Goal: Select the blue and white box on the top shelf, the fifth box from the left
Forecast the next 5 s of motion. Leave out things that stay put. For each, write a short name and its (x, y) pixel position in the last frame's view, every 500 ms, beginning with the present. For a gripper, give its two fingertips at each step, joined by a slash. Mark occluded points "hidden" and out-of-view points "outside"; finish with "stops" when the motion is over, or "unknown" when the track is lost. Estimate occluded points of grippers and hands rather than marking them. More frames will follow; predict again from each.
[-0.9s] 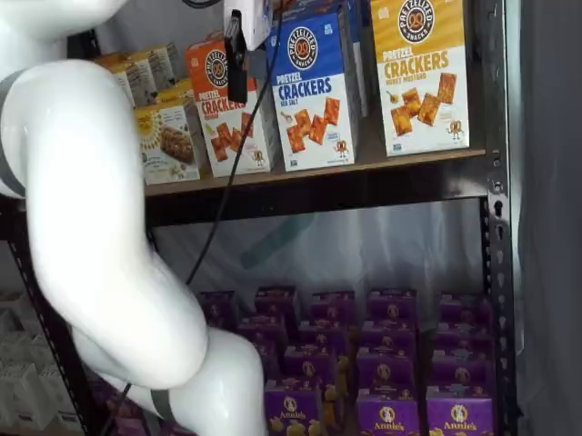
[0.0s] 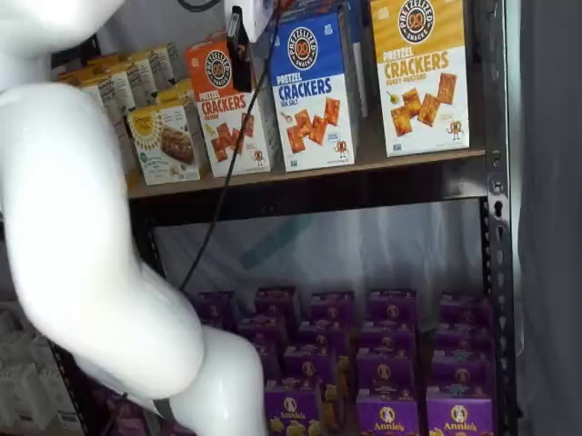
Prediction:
blue and white pretzel crackers box: (312, 91) (312, 91) (312, 91) (312, 91) (312, 91) (310, 93) (309, 94) (309, 94) (308, 94) (303, 94) (299, 103)
black-fingered robot gripper: (243, 91)/(257, 68) (242, 53)/(256, 36) (254, 40)/(266, 25) (273, 46)/(283, 30) (287, 60)/(296, 43) (291, 69)/(300, 51) (290, 70)/(299, 53) (293, 68)/(300, 55) (292, 68)/(299, 56) (287, 71)/(296, 59) (282, 77)/(290, 65)

